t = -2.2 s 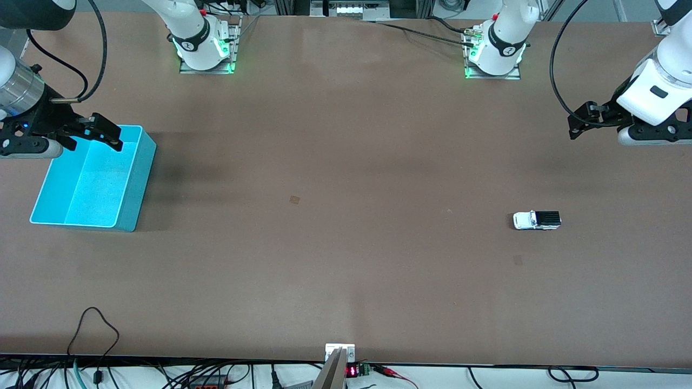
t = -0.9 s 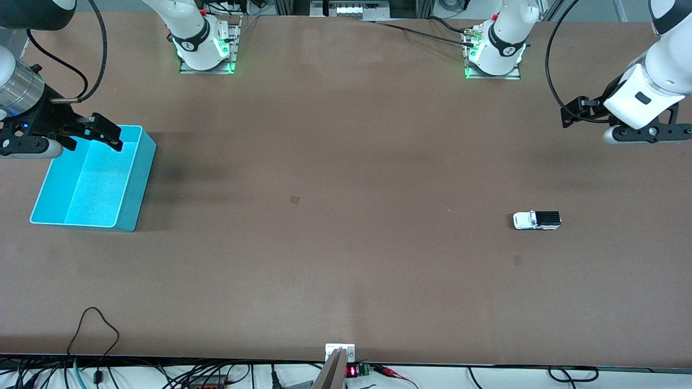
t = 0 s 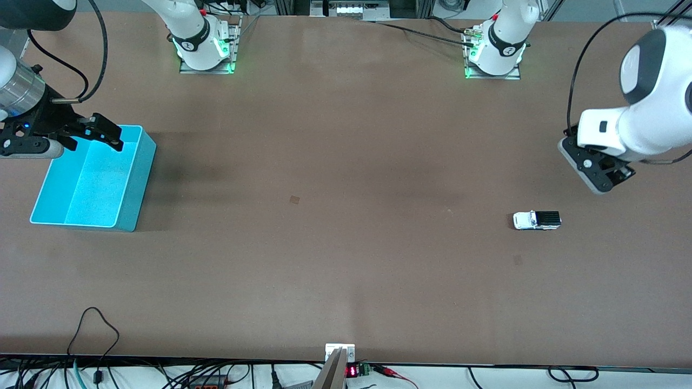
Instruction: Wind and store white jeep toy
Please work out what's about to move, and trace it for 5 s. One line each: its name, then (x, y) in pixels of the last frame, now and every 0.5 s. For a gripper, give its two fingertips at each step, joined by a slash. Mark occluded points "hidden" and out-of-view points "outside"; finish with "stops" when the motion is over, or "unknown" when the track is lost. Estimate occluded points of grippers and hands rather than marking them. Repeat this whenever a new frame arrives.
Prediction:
white toy jeep: (537, 220) (537, 220) (537, 220) (537, 220) (537, 220) (537, 220) (549, 219) (569, 219) (590, 218) (593, 218) (583, 217)
robot's left gripper: (568, 145)/(593, 174) (573, 182)/(585, 213) (553, 201)/(561, 230) (546, 206)/(553, 234) (538, 212)/(542, 228) (538, 213)/(541, 227) (551, 212)/(554, 227) (579, 211)/(582, 225) (596, 211)/(600, 225) (600, 210)/(604, 225) (598, 203)/(604, 230)

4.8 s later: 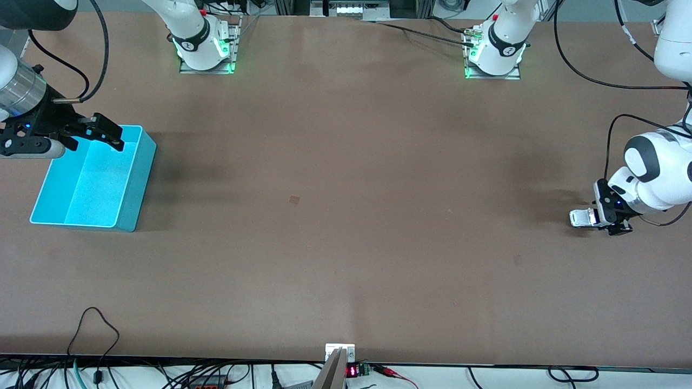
white toy jeep: (592, 217) (567, 217) (520, 217) (457, 216) (396, 216) (332, 215) (278, 215) (245, 214) (239, 214) stops
robot's left gripper: (596, 204)/(602, 227) (601, 195)/(608, 225) (591, 178)/(604, 209) (571, 170)/(604, 193) (560, 162)/(603, 167) (579, 134)/(623, 137) stops
robot's right gripper: (78, 147)/(120, 147) (78, 147)/(120, 147) (78, 147)/(120, 147) (78, 147)/(120, 147) (78, 147)/(120, 147) (78, 147)/(120, 147) (78, 147)/(120, 147) (79, 148)/(121, 148) (89, 161)/(130, 150) (149, 185)/(174, 157) (205, 213)/(214, 182)

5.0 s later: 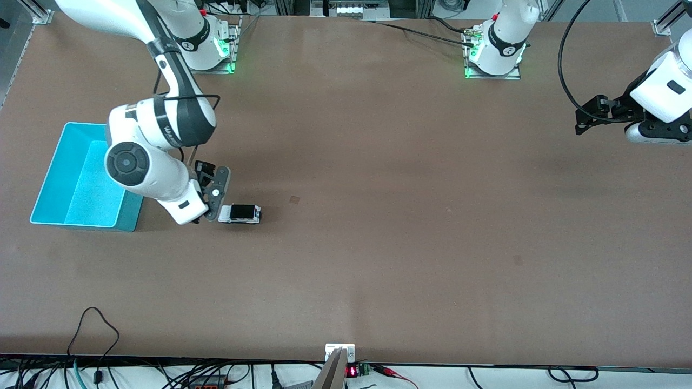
white toy jeep: (239, 214) (239, 214) (239, 214) (239, 214) (239, 214) (205, 217) (157, 210) (108, 195) (94, 181) (102, 173) (109, 169)
robot's right gripper: (203, 212)/(213, 181) (221, 225)/(226, 196) (227, 229)/(232, 201) (233, 231)/(238, 203) (239, 224)/(241, 210) (213, 228)/(219, 213) (151, 215)/(165, 202) (83, 195)/(101, 188) (78, 184)/(96, 182) (92, 171)/(108, 171) (100, 169)/(115, 169)

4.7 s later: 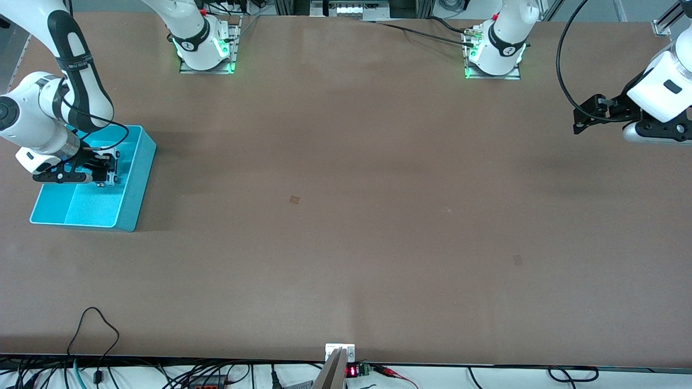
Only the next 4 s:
robot's right gripper: (96, 169)/(111, 169) (103, 169)/(118, 169) (91, 171)/(120, 172) (67, 186)/(101, 183) (65, 192)/(102, 188) (59, 173)/(98, 172) (60, 149)/(101, 151) (66, 128)/(108, 132) (56, 125)/(100, 126)

